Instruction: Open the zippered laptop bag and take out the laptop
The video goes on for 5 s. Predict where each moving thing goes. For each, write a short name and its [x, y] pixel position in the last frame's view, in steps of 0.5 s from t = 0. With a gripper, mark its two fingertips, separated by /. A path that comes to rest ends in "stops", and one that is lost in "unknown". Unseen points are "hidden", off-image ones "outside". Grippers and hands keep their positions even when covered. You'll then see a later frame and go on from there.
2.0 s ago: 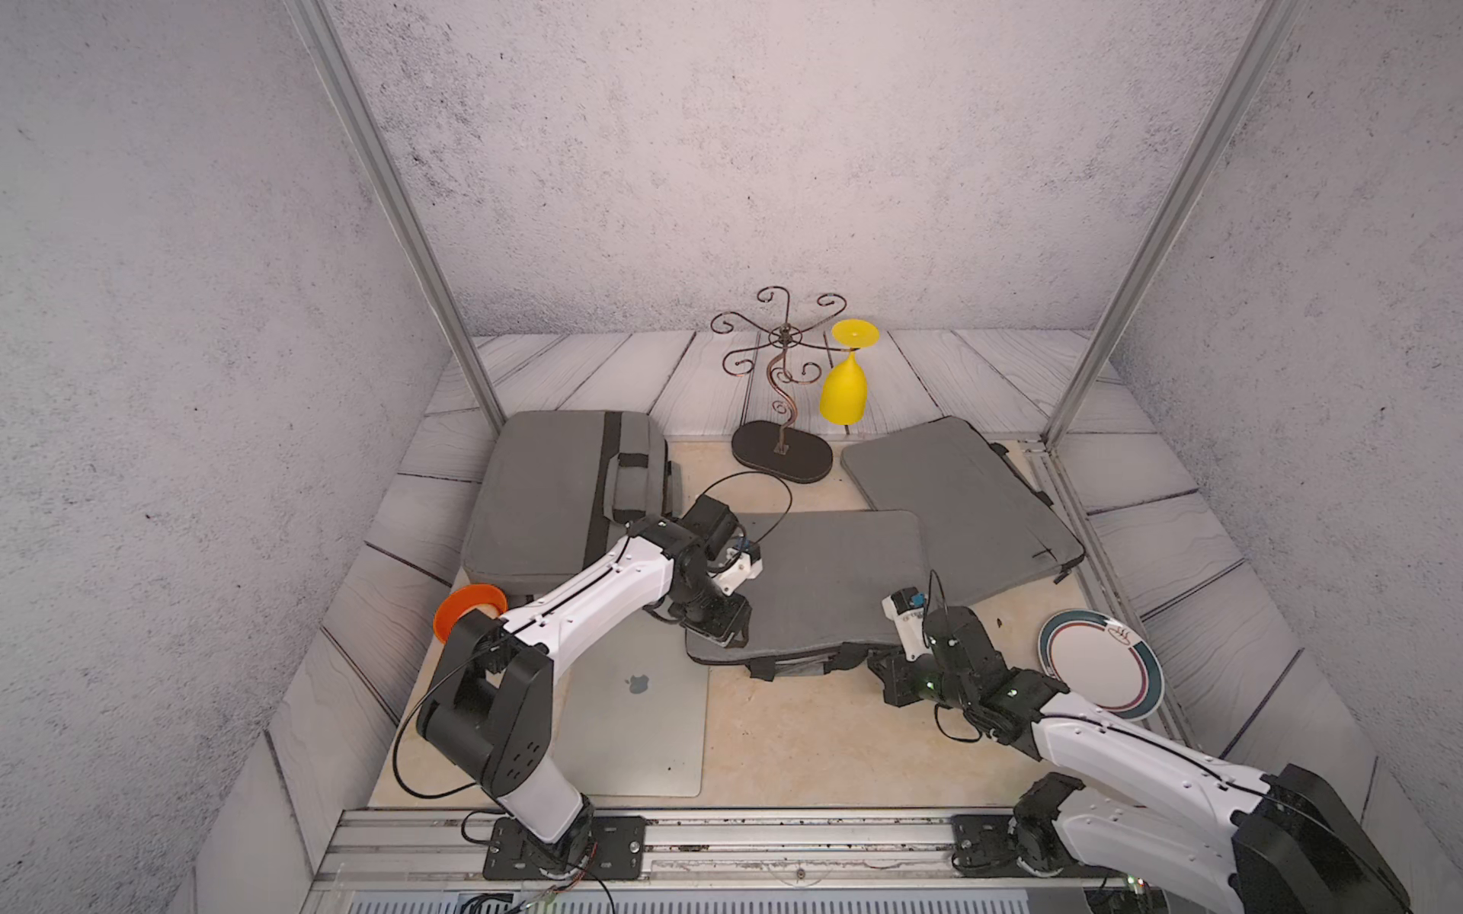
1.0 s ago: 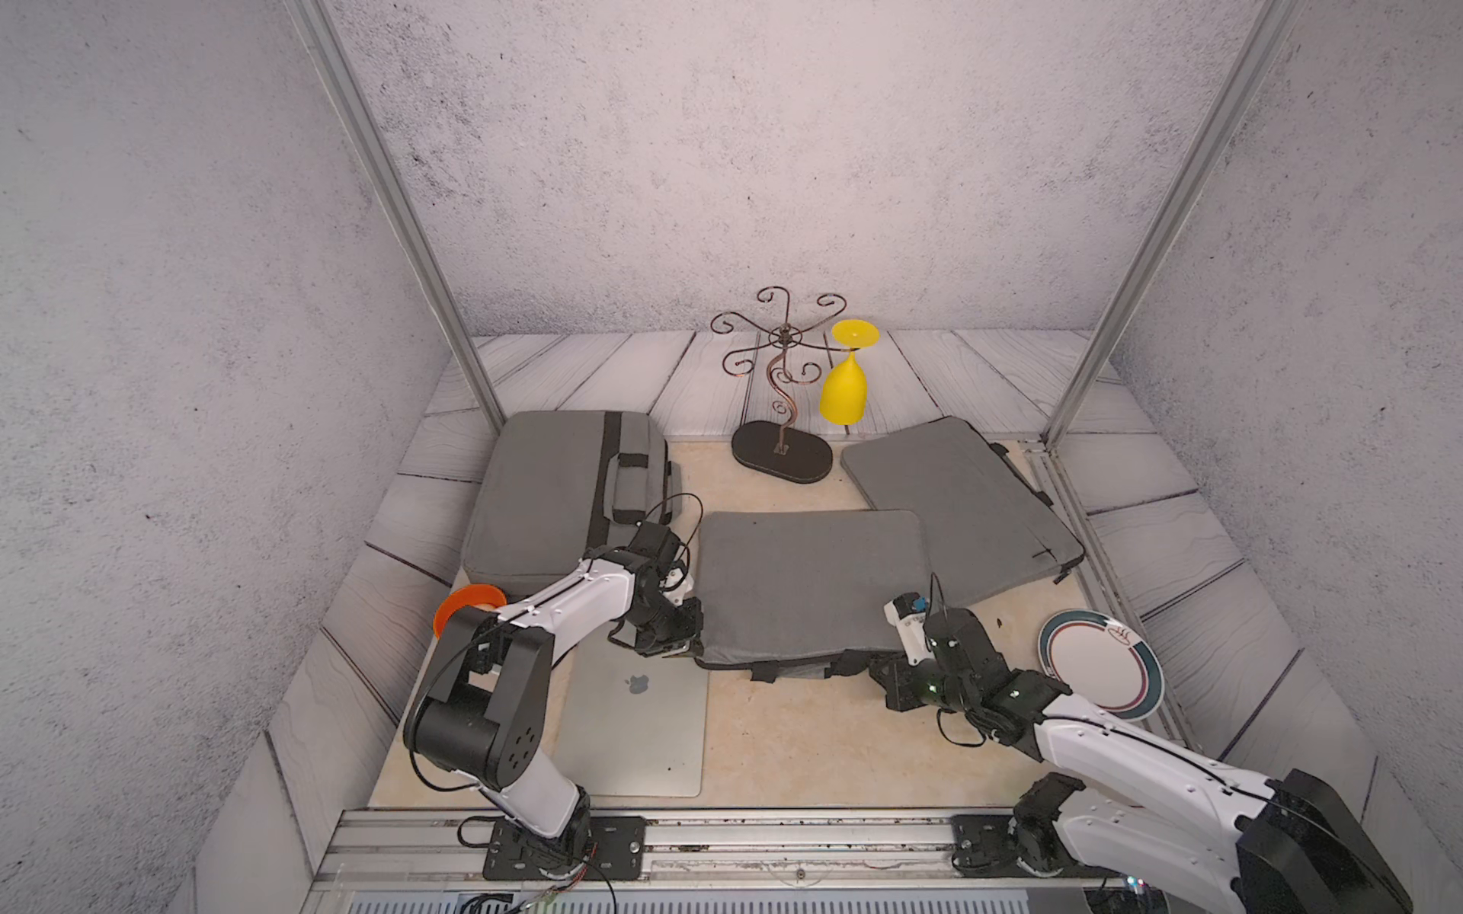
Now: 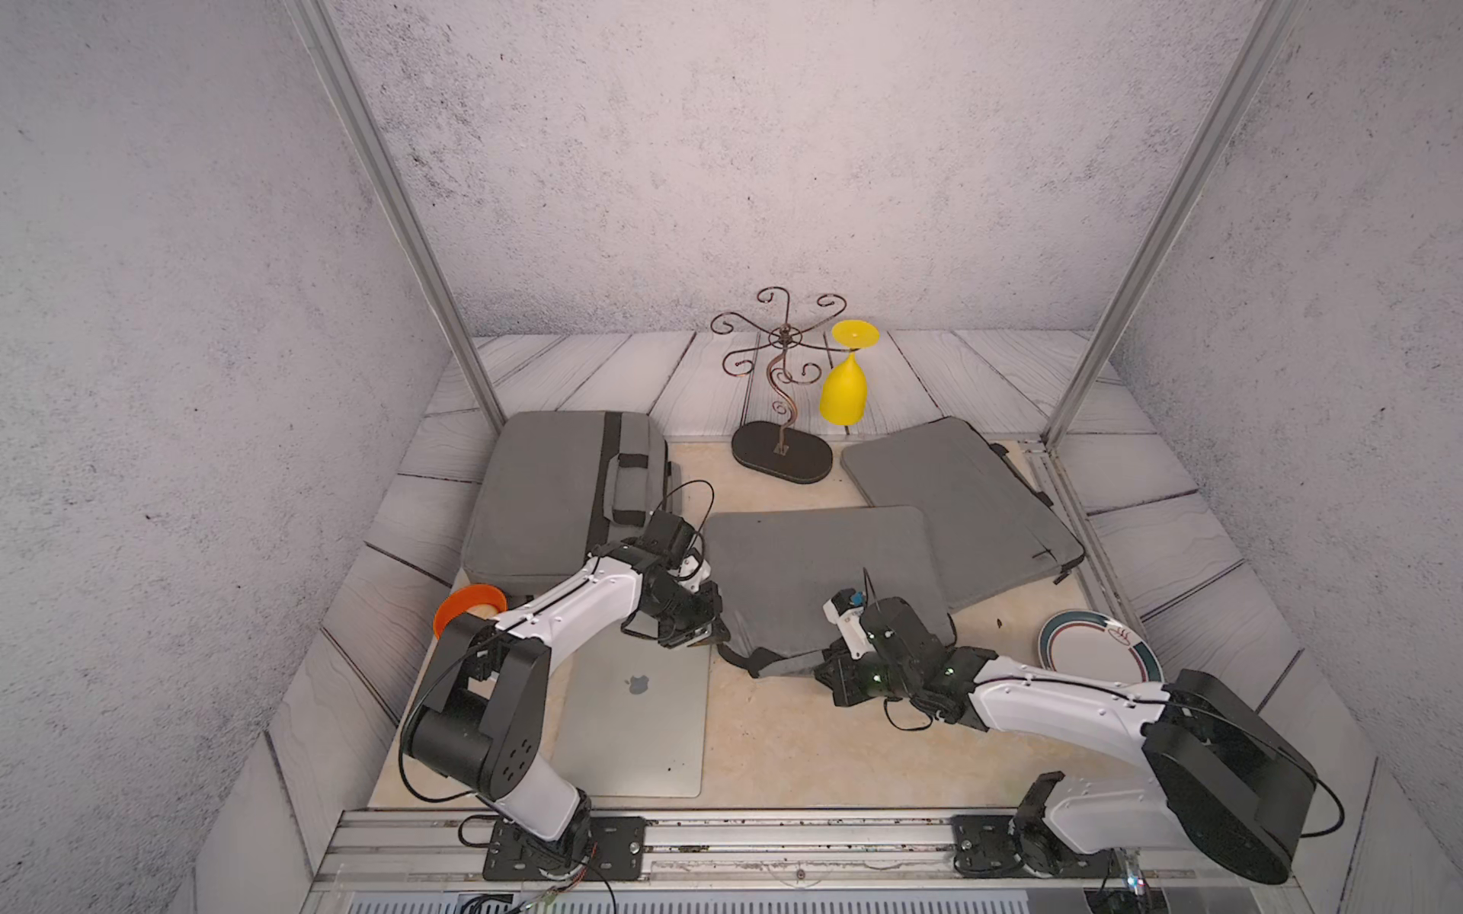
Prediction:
gray zippered laptop bag: [825, 585] [823, 583] [821, 579] [813, 577] [806, 590] [797, 596] stops
robot's left gripper: [728, 638]/[730, 637] [733, 625]/[734, 624] [736, 616]/[737, 615] [712, 620]/[714, 619] [695, 634]/[696, 633] [689, 644]/[690, 643] [681, 660]/[682, 659] stops
robot's right gripper: [815, 675]/[816, 674] [773, 670]/[774, 669] [741, 664]/[742, 663] [735, 658]/[736, 658] [728, 670]/[729, 670] [722, 685]/[724, 684] [740, 700]/[744, 697] [729, 700]/[739, 693] [721, 687]/[731, 680] [723, 687]/[732, 681] [731, 704]/[742, 696]

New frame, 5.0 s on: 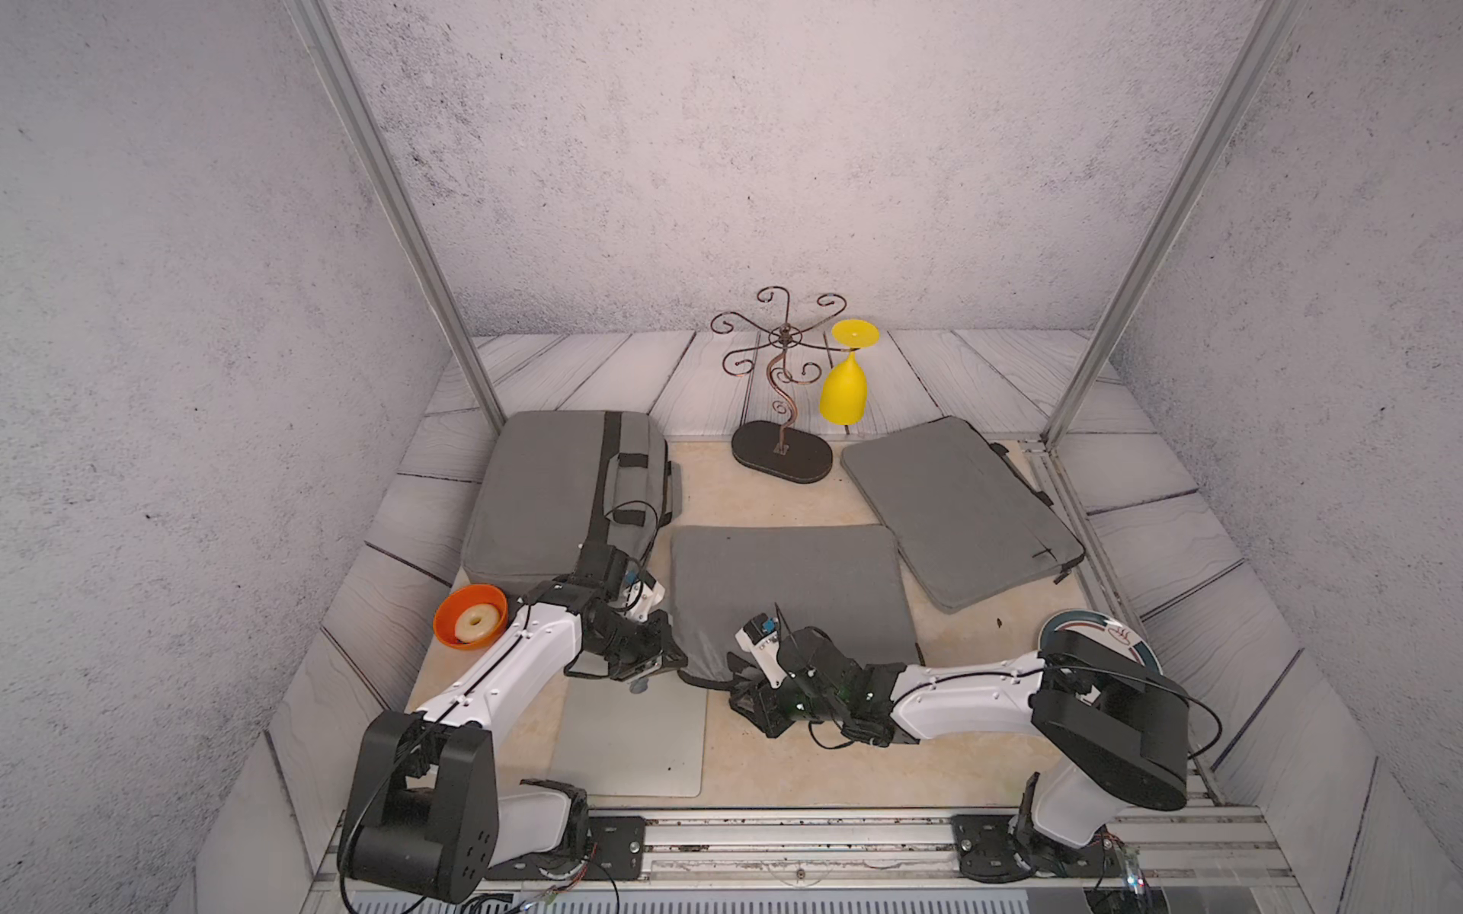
robot's left gripper: [685, 664]/[686, 663] [685, 665]/[686, 664] [685, 666]/[686, 665] [685, 666]/[686, 666] [687, 671]/[688, 670] [687, 674]/[688, 674] [687, 678]/[688, 678] [687, 678]/[688, 677] [687, 678]/[688, 677] [688, 672]/[689, 671] [718, 675]/[719, 674]
robot's right gripper: [731, 704]/[742, 696] [723, 702]/[734, 696] [726, 694]/[728, 693] [717, 702]/[718, 702] [696, 703]/[697, 702] [682, 704]/[683, 704] [722, 706]/[744, 683] [867, 661]/[918, 662] [892, 671]/[932, 692] [896, 650]/[901, 654] [887, 596]/[891, 597]

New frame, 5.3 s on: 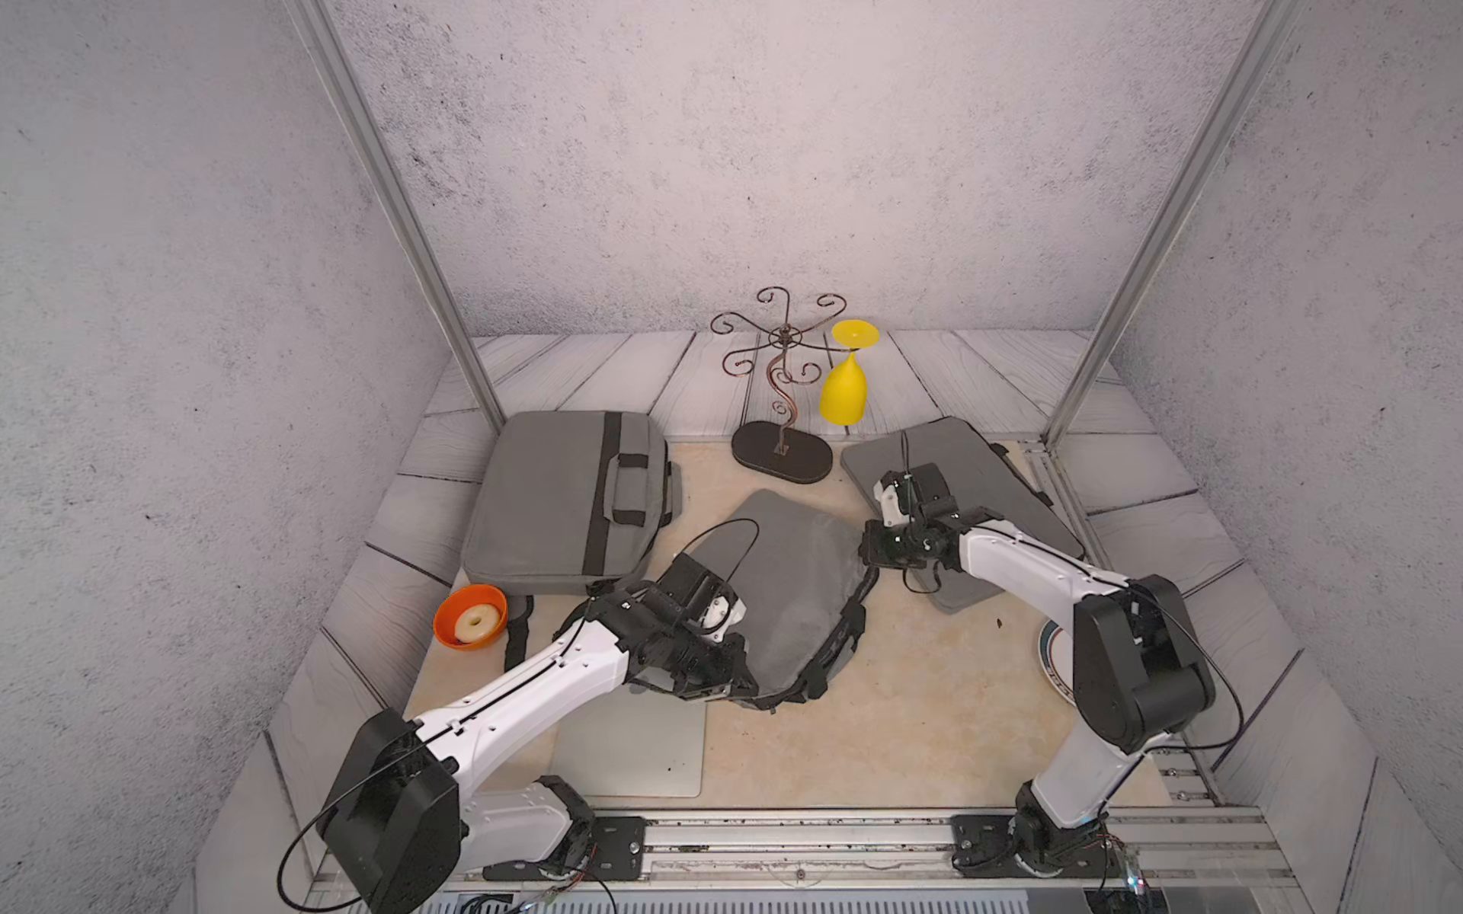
gray zippered laptop bag: [764, 590] [741, 596] [736, 602] [734, 603] [734, 603] [734, 603] [733, 602] [729, 599] [721, 593] stops
robot's left gripper: [755, 692]/[756, 692] [778, 698]/[786, 697] [782, 671]/[805, 675] [794, 635]/[820, 646] [803, 635]/[829, 650] [798, 628]/[815, 640] [819, 639]/[819, 640] [821, 596]/[821, 597] [811, 568]/[811, 568] [802, 554]/[802, 554] [804, 556]/[804, 556]
robot's right gripper: [858, 550]/[862, 551] [829, 534]/[833, 534] [816, 521]/[838, 520] [869, 530]/[902, 535] [897, 593]/[934, 607] [905, 614]/[944, 629] [907, 635]/[945, 651] [898, 636]/[929, 655] [873, 605]/[886, 622] [802, 575]/[811, 591] [764, 578]/[772, 594]

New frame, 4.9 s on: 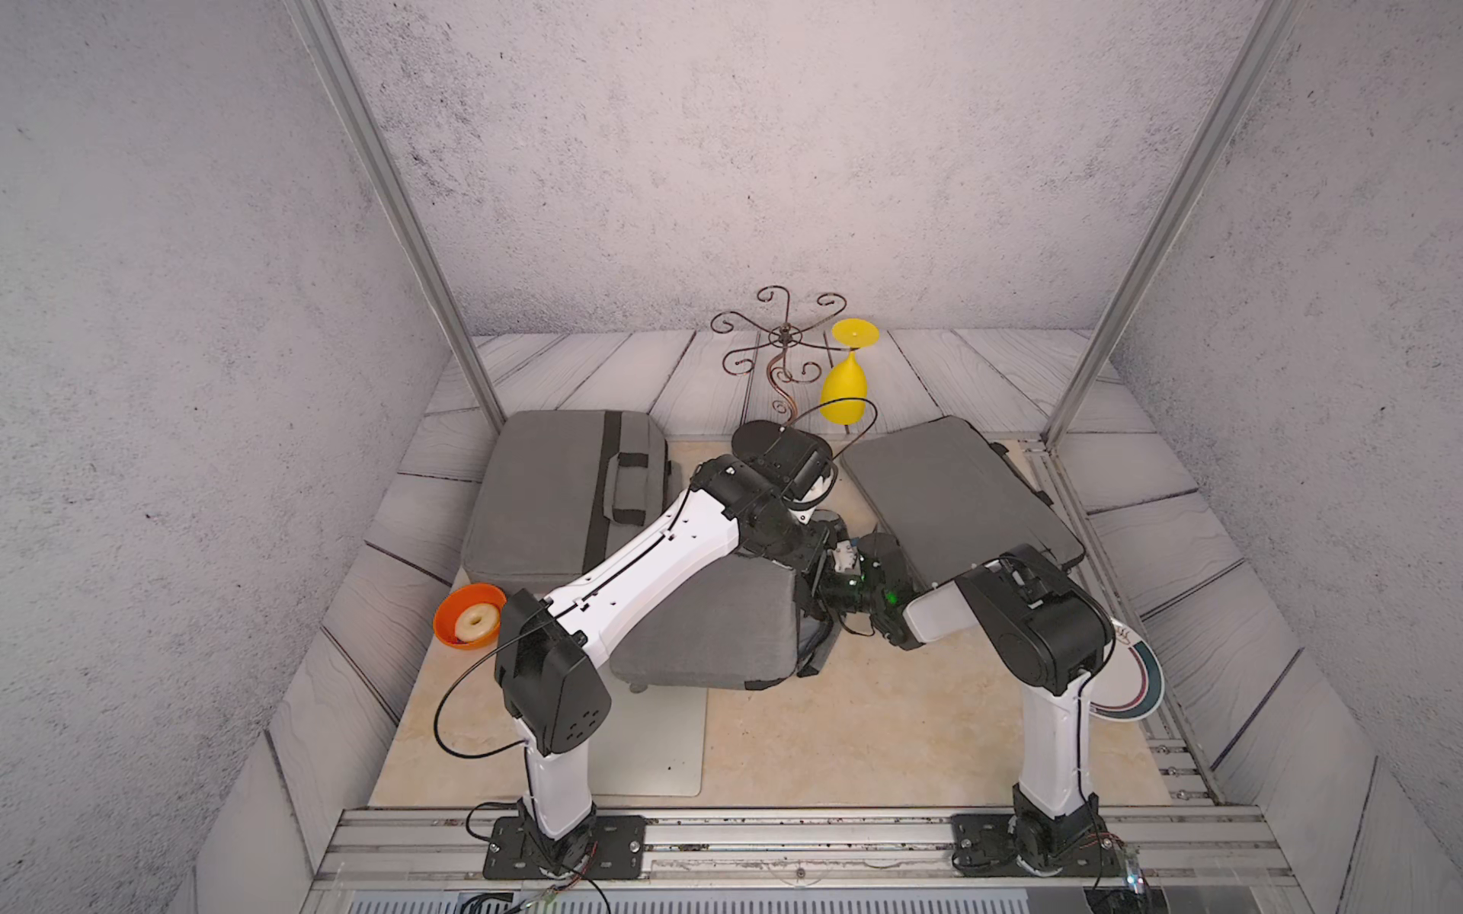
gray zippered laptop bag: [716, 592] [716, 592] [716, 596] [719, 600] [722, 601] [725, 602] [727, 603] [727, 603] [727, 603] [727, 600] [713, 560]
silver laptop: hidden hidden hidden [766, 597] [835, 602] [900, 612] [913, 623] [899, 628] [892, 626] [885, 626] [877, 629]
robot's left gripper: [803, 555]/[803, 555] [803, 556]/[804, 556] [794, 565]/[795, 565] [799, 576]/[800, 576] [798, 590]/[799, 591] [809, 601]/[813, 602] [775, 595]/[798, 600] [641, 602]/[667, 600] [614, 625]/[640, 620] [627, 628]/[636, 627] [628, 585]/[630, 585]
robot's right gripper: [772, 576]/[781, 593] [744, 577]/[748, 587] [764, 580]/[766, 585] [809, 584]/[811, 589] [866, 591]/[869, 596] [951, 599]/[956, 604] [946, 604]/[950, 609] [932, 612]/[935, 616] [925, 612]/[927, 617] [919, 614]/[921, 618] [910, 617]/[913, 622]

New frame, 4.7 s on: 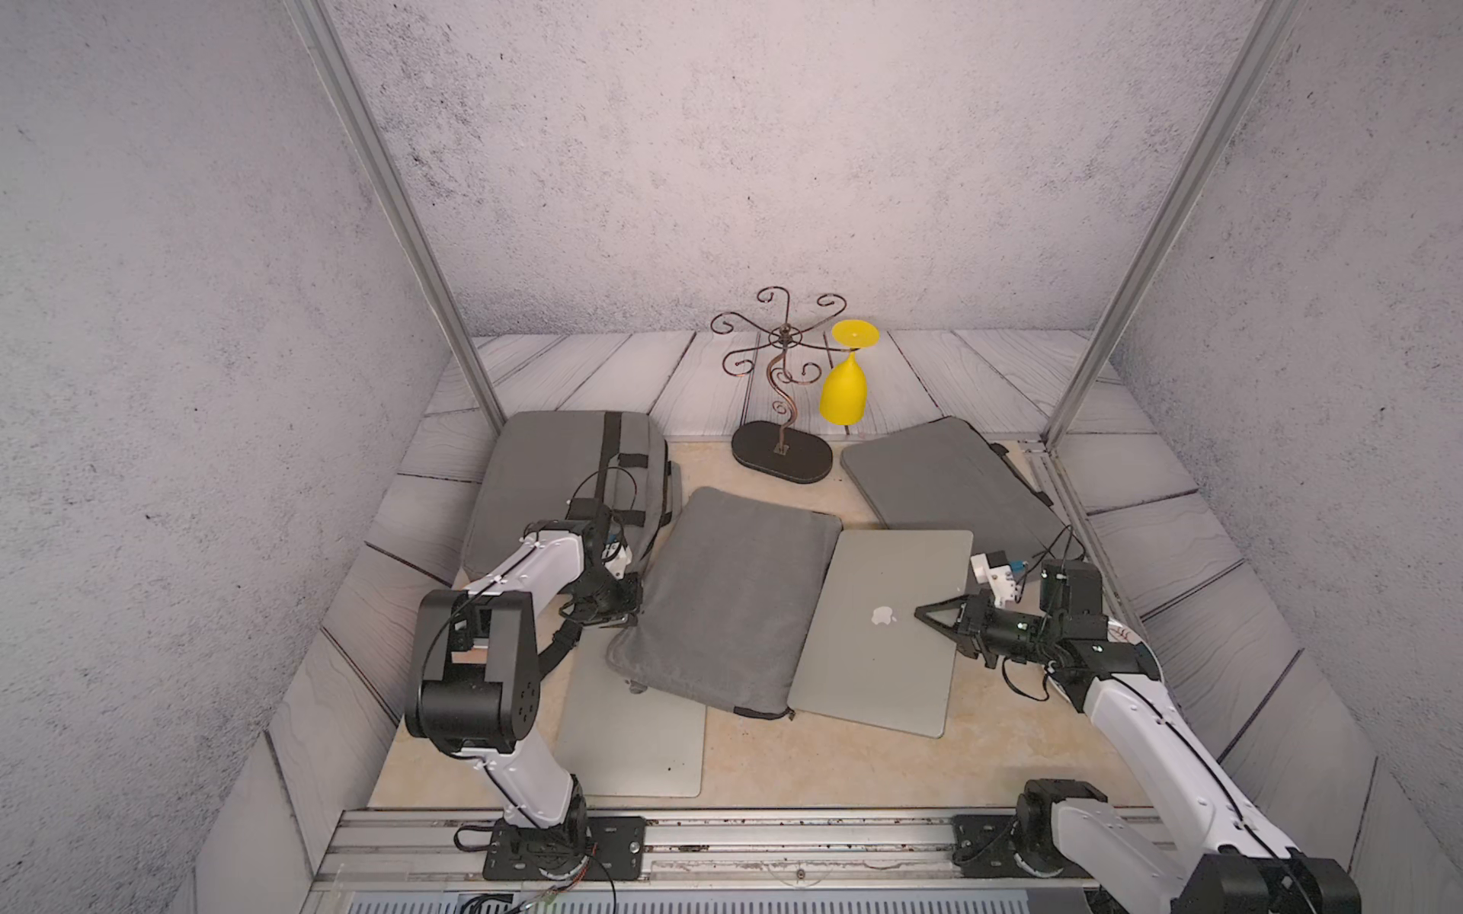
gray zippered laptop bag: [727, 599] [704, 535] [632, 506] [597, 507] [585, 512] stops
silver laptop: [882, 626] [873, 631] [858, 629] [834, 638] [818, 647] [812, 647] [793, 665] [779, 672] [779, 681] stops
robot's left gripper: [632, 624]/[634, 623] [618, 559]/[620, 559] [565, 532]/[566, 531] [510, 534]/[512, 534] [498, 539]/[500, 538] [498, 551]/[502, 550] [489, 546]/[517, 536] [575, 527]/[605, 522] [652, 542]/[682, 544] [652, 545]/[680, 552] [655, 547]/[682, 557]
robot's right gripper: [916, 612]/[918, 616] [907, 616]/[909, 620] [895, 613]/[897, 617] [862, 622]/[864, 626] [846, 629]/[849, 632] [838, 629]/[841, 632] [819, 645]/[822, 648] [808, 653]/[810, 657] [811, 672]/[818, 680] [818, 683]/[832, 692] [830, 690]/[851, 697]

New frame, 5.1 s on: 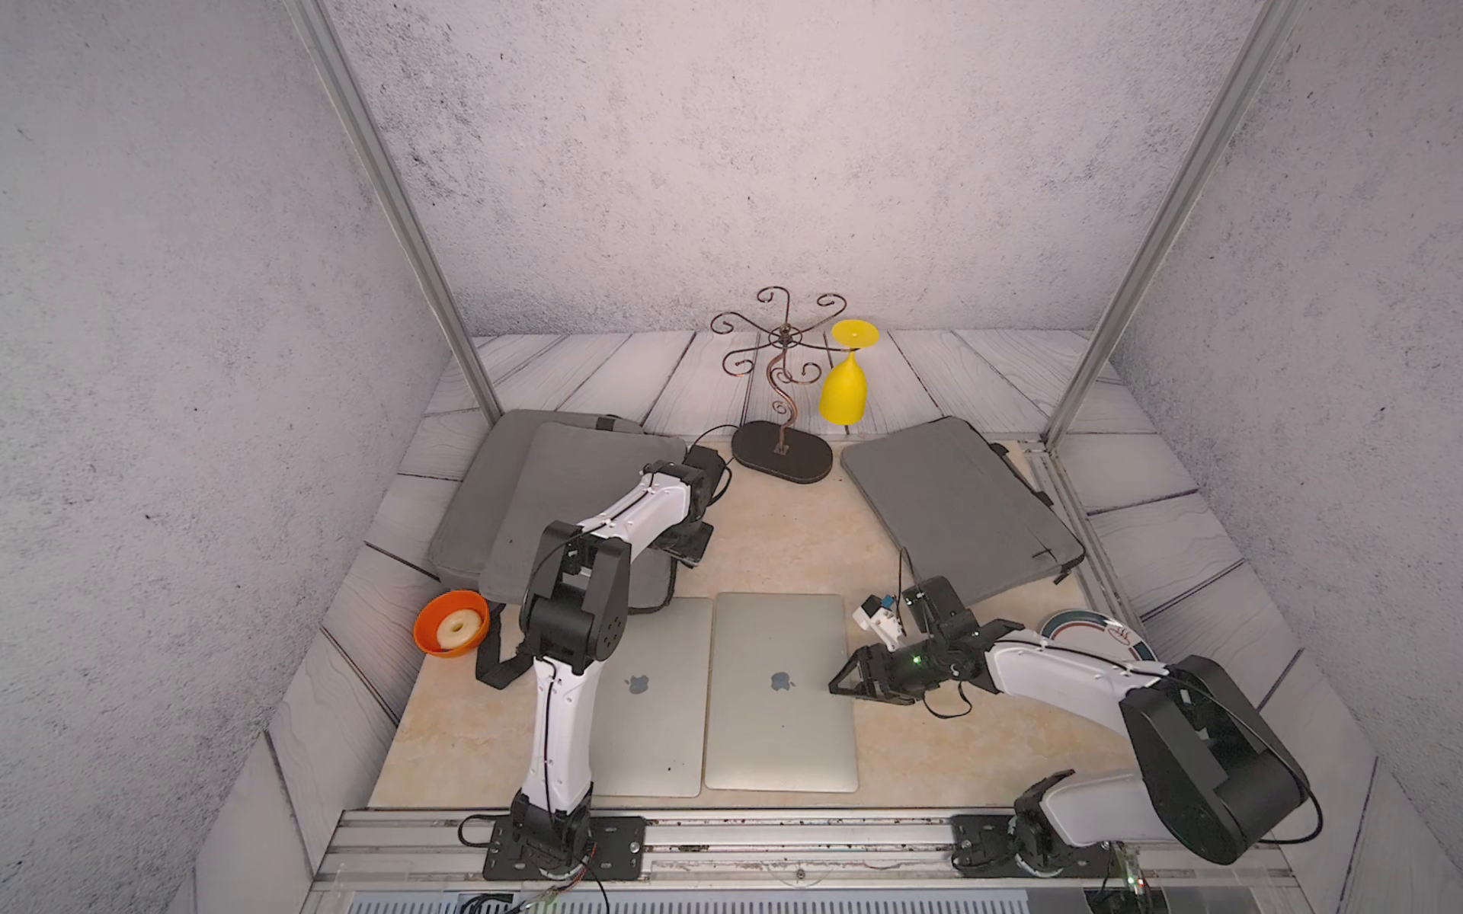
gray zippered laptop bag: [585, 516] [581, 513] [564, 497] [547, 492] stops
gray laptop sleeve: [960, 510] [960, 510] [960, 510] [960, 510] [960, 510] [960, 510] [960, 510] [960, 510] [950, 512] [934, 517] [921, 526]
robot's left gripper: [659, 547]/[686, 558] [659, 549]/[667, 554] [646, 511]/[647, 512] [608, 500]/[616, 506] [623, 503]/[654, 513] [725, 561]/[757, 554] [797, 569]/[826, 553] [800, 574]/[839, 546] [803, 578]/[838, 550] [822, 608]/[854, 580] [827, 618]/[852, 588]
robot's right gripper: [831, 688]/[854, 694] [839, 679]/[866, 682] [840, 672]/[867, 675] [843, 664]/[872, 667] [886, 598]/[929, 610] [965, 556]/[1014, 584] [986, 567]/[1024, 597] [976, 573]/[998, 594] [969, 578]/[972, 581] [944, 588]/[945, 590] [918, 602]/[920, 604]

